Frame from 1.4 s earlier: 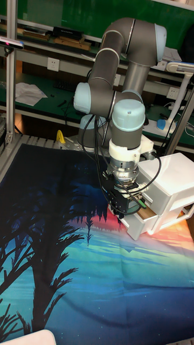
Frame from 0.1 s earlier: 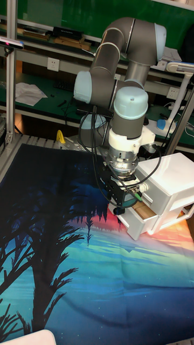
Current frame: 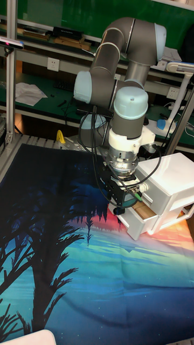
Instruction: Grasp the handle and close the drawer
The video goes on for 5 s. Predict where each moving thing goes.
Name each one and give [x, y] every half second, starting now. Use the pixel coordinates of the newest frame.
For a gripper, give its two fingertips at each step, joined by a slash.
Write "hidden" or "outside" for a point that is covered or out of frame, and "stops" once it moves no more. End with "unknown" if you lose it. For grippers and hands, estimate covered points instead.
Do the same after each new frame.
white drawer with black knob: [137, 215] [137, 215] [137, 215] [137, 215] [137, 215] [138, 215] [139, 215] [140, 214] [141, 214] [142, 213] [143, 213]
black two-finger gripper: [112, 204]/[119, 212] [113, 206]/[120, 214] [114, 208]/[120, 216] [114, 210]/[120, 217] [114, 211]/[119, 217] [115, 212]/[119, 217] [117, 211]/[121, 216] [119, 210]/[124, 216] [122, 209]/[126, 215] [124, 208]/[128, 213] [125, 207]/[130, 212]

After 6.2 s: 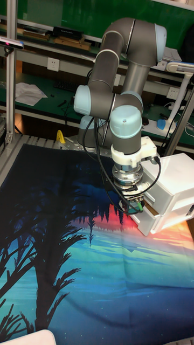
black two-finger gripper: [128, 205]/[132, 211] [129, 205]/[134, 210] [130, 204]/[135, 210] [131, 204]/[135, 210] [131, 204]/[135, 210] [129, 206]/[133, 212] [125, 210]/[129, 215] [122, 213]/[126, 219] [119, 211]/[122, 216] [116, 208]/[116, 211] [113, 204]/[110, 206]

